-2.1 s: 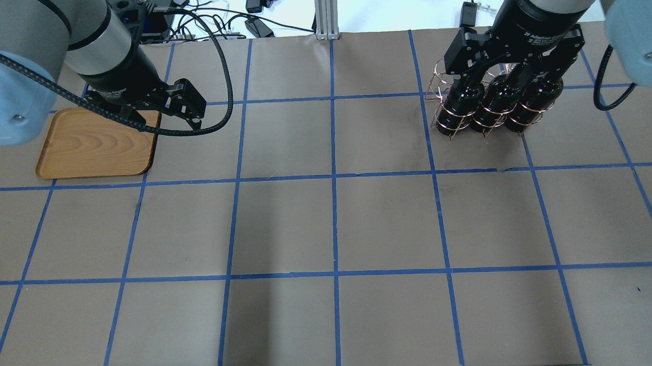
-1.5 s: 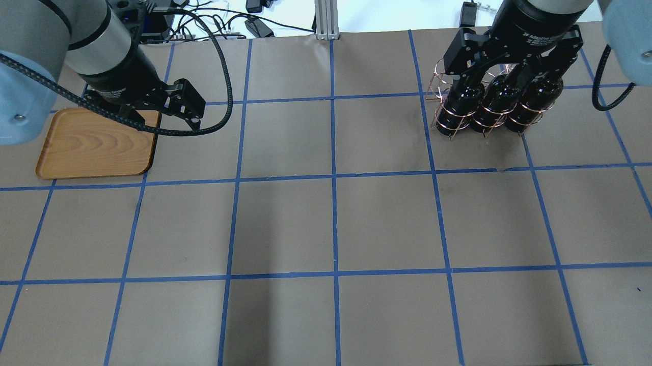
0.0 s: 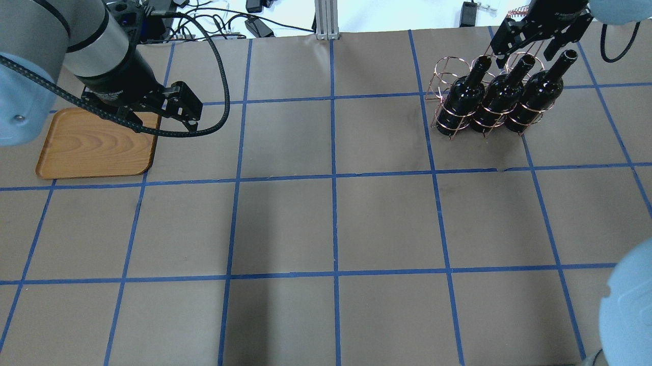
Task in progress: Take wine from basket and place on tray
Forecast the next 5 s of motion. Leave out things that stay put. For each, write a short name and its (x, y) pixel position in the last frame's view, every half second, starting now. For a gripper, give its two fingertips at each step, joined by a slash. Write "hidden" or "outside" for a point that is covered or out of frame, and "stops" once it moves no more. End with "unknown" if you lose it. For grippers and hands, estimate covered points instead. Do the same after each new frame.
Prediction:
dark wine bottle: (500, 99) (500, 99) (500, 99) (501, 97) (506, 89) (518, 74) (509, 84) (470, 123) (419, 147) (363, 166) (320, 181)
robot's left gripper: (142, 128)/(193, 129) (142, 129)/(193, 130) (142, 129)/(192, 130) (141, 129)/(192, 130) (141, 129)/(192, 129) (138, 124)/(189, 125) (126, 123)/(177, 121) (97, 120)/(149, 117) (77, 120)/(128, 115) (57, 121)/(108, 115) (51, 123)/(102, 117)
robot's right gripper: (502, 63)/(546, 56) (501, 66)/(540, 59) (506, 67)/(540, 62) (513, 68)/(533, 65) (521, 53)/(537, 51) (543, 19)/(561, 16) (540, 48)/(560, 47) (468, 91)/(487, 91) (388, 123)/(406, 125) (325, 145)/(341, 148) (310, 154)/(327, 157)

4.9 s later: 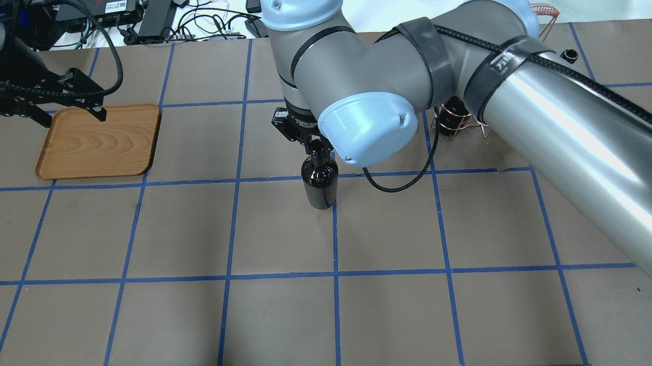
robot's left gripper: (51, 123)/(102, 117) (52, 123)/(103, 117) (55, 124)/(106, 119) (59, 126)/(110, 121) (82, 111)/(131, 110) (120, 106)/(167, 109) (198, 120)/(247, 125) (263, 147)/(312, 153) (283, 161)/(330, 167) (293, 165)/(332, 171) (298, 168)/(329, 173)
robot's right gripper: (311, 151)/(328, 155) (312, 161)/(329, 164) (311, 160)/(328, 164) (294, 152)/(341, 160) (304, 133)/(353, 138) (380, 102)/(433, 100) (437, 85)/(492, 79) (444, 77)/(501, 70) stops

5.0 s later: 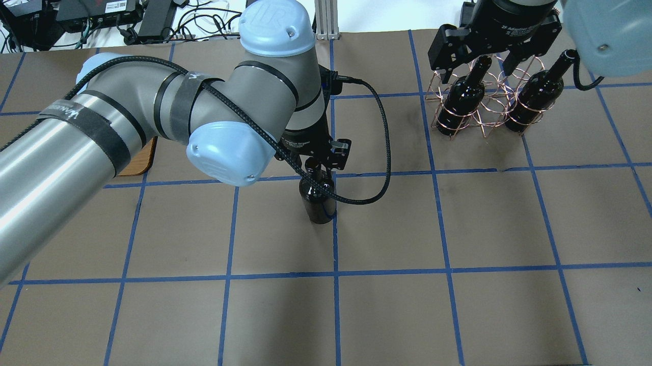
dark wine bottle: (318, 192) (317, 192) (302, 178) (199, 131) (114, 101) (71, 102) (70, 110) (76, 111) (78, 110) stops
robot's left gripper: (299, 168)/(329, 173) (305, 172)/(321, 175) (275, 141)/(291, 144) (168, 82)/(184, 85) (63, 66)/(78, 69) (25, 72)/(40, 75) (26, 84)/(39, 86) (35, 85)/(48, 88) (37, 86)/(50, 88) (21, 79)/(54, 85) (11, 70)/(55, 70)

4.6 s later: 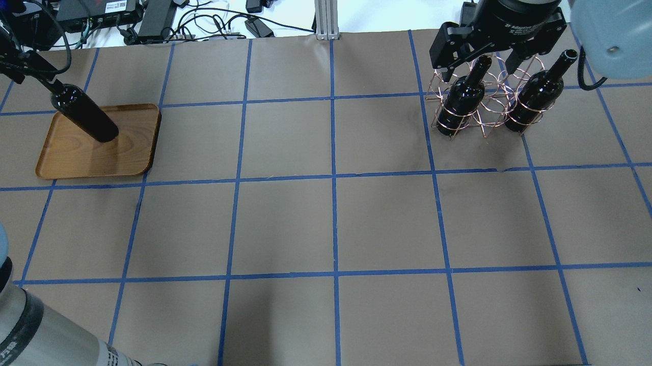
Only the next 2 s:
robot's left gripper: (16, 77)/(53, 83) (17, 66)/(63, 65) (73, 72)/(126, 70) (122, 93)/(175, 95) (136, 100)/(190, 103)

